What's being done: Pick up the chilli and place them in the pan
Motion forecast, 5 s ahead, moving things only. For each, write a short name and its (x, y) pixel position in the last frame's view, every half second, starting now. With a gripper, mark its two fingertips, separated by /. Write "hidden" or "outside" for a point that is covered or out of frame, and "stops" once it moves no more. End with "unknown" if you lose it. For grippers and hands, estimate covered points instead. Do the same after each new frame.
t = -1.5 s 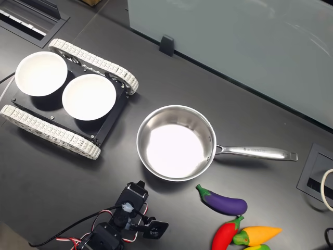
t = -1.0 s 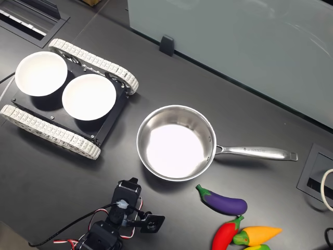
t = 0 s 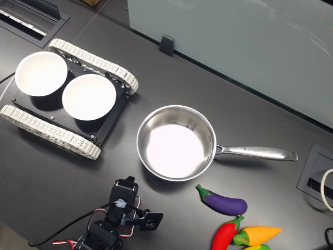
black robot gripper: (131, 177)/(131, 180) (135, 179)/(135, 182) (140, 181)/(139, 184) (147, 183)/(146, 185) (157, 178)/(155, 180) (169, 177)/(167, 180) (184, 181)/(182, 183) (202, 189)/(199, 191) (219, 203)/(216, 206) (232, 217)/(229, 220) (239, 218)/(233, 226)

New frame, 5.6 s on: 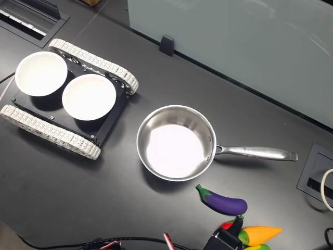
black robot gripper: (241, 218)/(234, 234) (241, 214)/(234, 241) (230, 211)/(233, 245) (219, 213)/(231, 247) (216, 220)/(229, 249) (211, 218)/(228, 247) (206, 216)/(226, 245) (209, 221)/(226, 244) (216, 225)/(227, 243) (217, 224)/(227, 242) (217, 222)/(227, 241)

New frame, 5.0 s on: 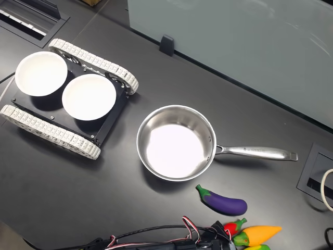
red chilli pepper: (225, 234) (236, 230) (251, 223) (265, 217) (266, 207) (250, 183) (227, 155) (202, 137) (180, 133) (177, 134) (174, 136)
black robot gripper: (217, 222)/(227, 241) (230, 220)/(236, 237) (245, 214)/(245, 230) (262, 207)/(255, 223) (269, 197)/(258, 212) (254, 174)/(244, 190) (230, 147)/(223, 162) (205, 128)/(199, 143) (183, 124)/(178, 139) (180, 126)/(175, 140) (178, 128)/(173, 142)

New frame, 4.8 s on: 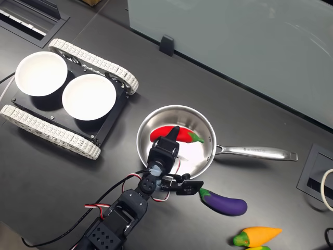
red chilli pepper: (175, 134) (173, 140) (177, 142) (175, 147) (171, 149) stops
black robot gripper: (178, 127)/(174, 140) (178, 130)/(172, 144) (177, 127)/(170, 148) (175, 126)/(168, 151) (171, 142)/(166, 155) (163, 153)/(160, 159) (149, 158)/(147, 163) (141, 164)/(140, 168) (136, 170)/(135, 174) (131, 177)/(130, 179) (133, 178)/(132, 180)

